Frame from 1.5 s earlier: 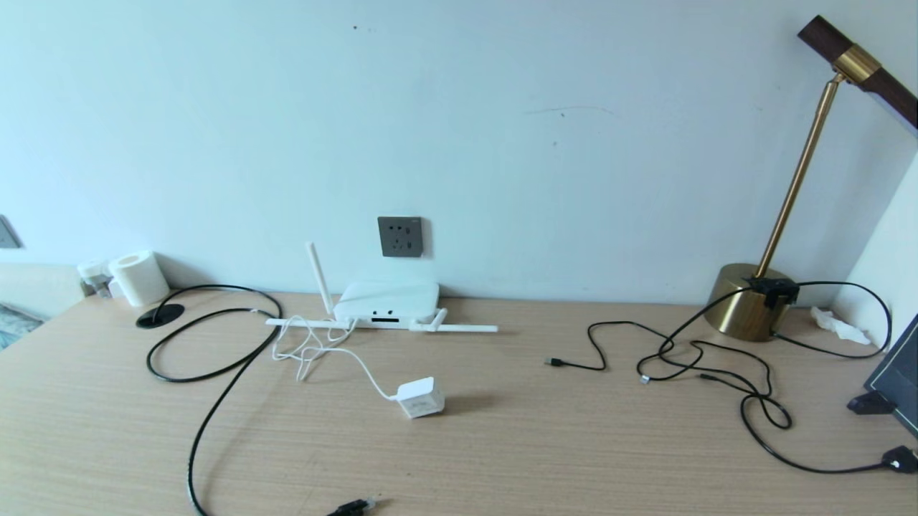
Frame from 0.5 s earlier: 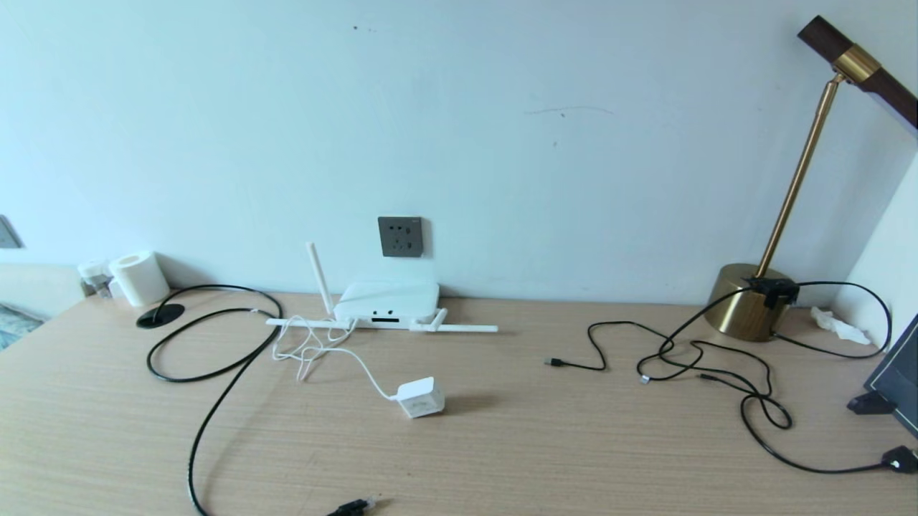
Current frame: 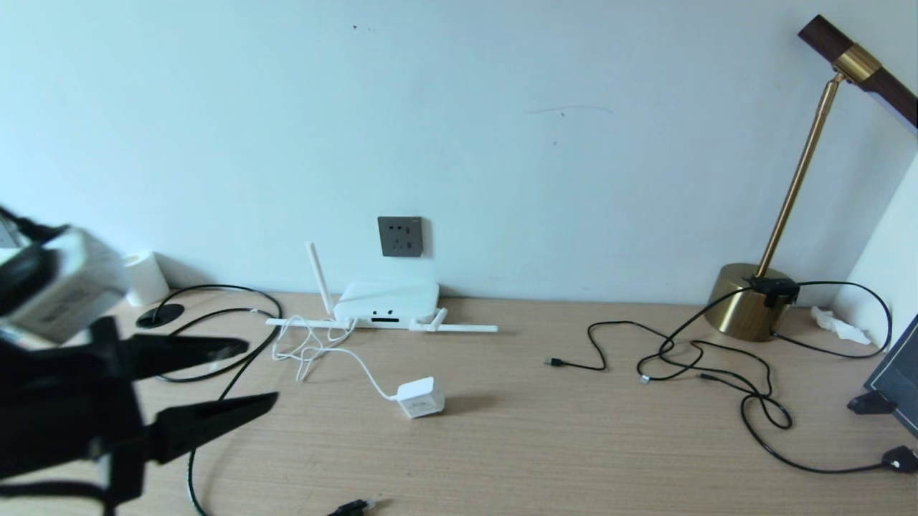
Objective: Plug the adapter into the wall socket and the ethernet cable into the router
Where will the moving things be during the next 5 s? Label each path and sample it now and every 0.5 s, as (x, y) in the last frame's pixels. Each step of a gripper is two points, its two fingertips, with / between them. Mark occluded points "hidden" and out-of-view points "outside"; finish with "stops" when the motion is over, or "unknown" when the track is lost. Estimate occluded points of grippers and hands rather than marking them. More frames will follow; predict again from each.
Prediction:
black robot gripper: (278, 394)/(250, 345) (324, 401)/(308, 351) (369, 409)/(366, 356) (408, 416)/(415, 361) (419, 424)/(425, 367) (430, 432)/(434, 373) (438, 440)/(442, 382) (437, 438)/(441, 381) (429, 431)/(433, 375) stops

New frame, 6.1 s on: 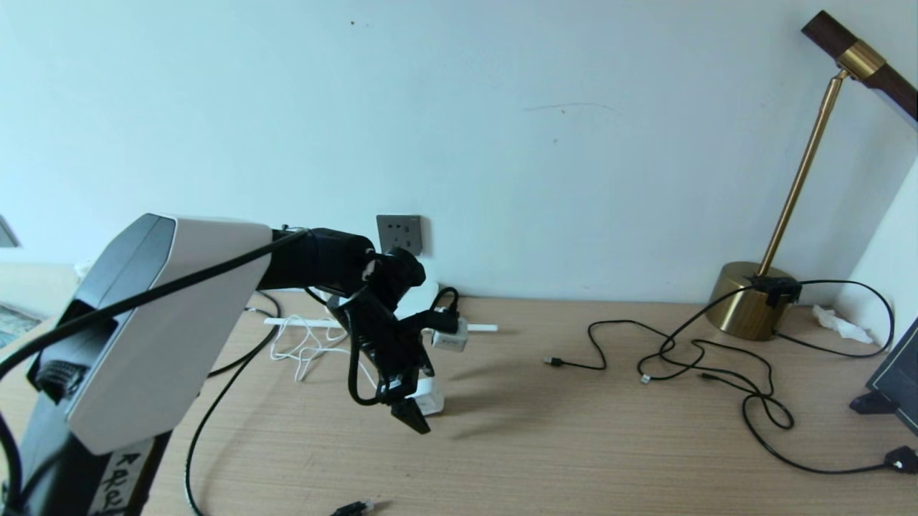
white power adapter: (420, 397) (401, 378) (381, 359) (357, 339) (289, 293) (329, 260) (361, 248) (372, 243) (377, 247) stops
black robot gripper: (427, 431)/(433, 374) (409, 406)/(410, 358) (391, 381)/(387, 341) (369, 354)/(360, 322) (310, 298)/(297, 276) (349, 255)/(336, 248) (379, 242)/(363, 240) (387, 239)/(366, 238) (391, 242)/(369, 242) stops

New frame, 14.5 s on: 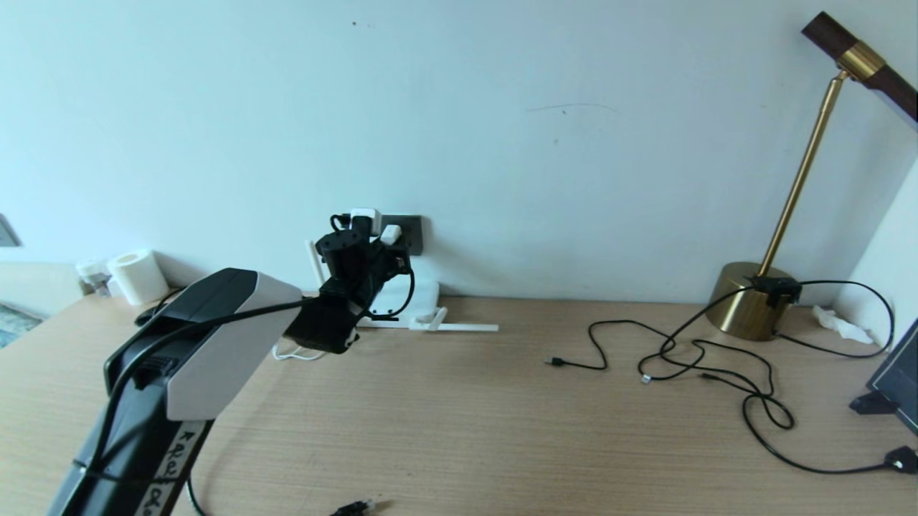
white power adapter: (390, 239) (390, 238) (390, 238) (390, 238) (390, 238) (392, 238) (392, 238) (395, 244) (411, 272) (422, 291) (422, 291)
black robot gripper: (404, 236)/(382, 236) (404, 236)/(382, 236) (404, 236)/(382, 236) (404, 236)/(382, 236) (405, 236)/(382, 236) (406, 236)/(382, 236) (406, 236)/(381, 236) (408, 237)/(380, 237) (414, 241)/(376, 241) (418, 249)/(376, 248) (420, 265)/(380, 260)

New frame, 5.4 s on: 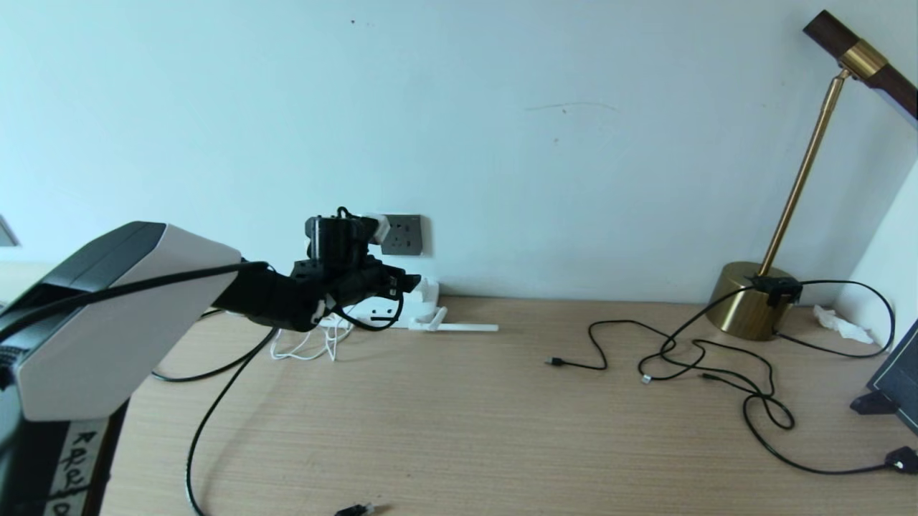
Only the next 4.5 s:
white power adapter: (422, 291) (422, 291) hidden hidden hidden hidden hidden (399, 347) stops
black robot gripper: (422, 278)/(383, 269) (446, 273)/(413, 264) (446, 284)/(412, 274) (438, 288)/(405, 279) (435, 292)/(403, 284) (429, 291)/(406, 284) (416, 301)/(394, 294) (365, 361)/(333, 345) (350, 380)/(314, 361) (369, 348)/(333, 334)

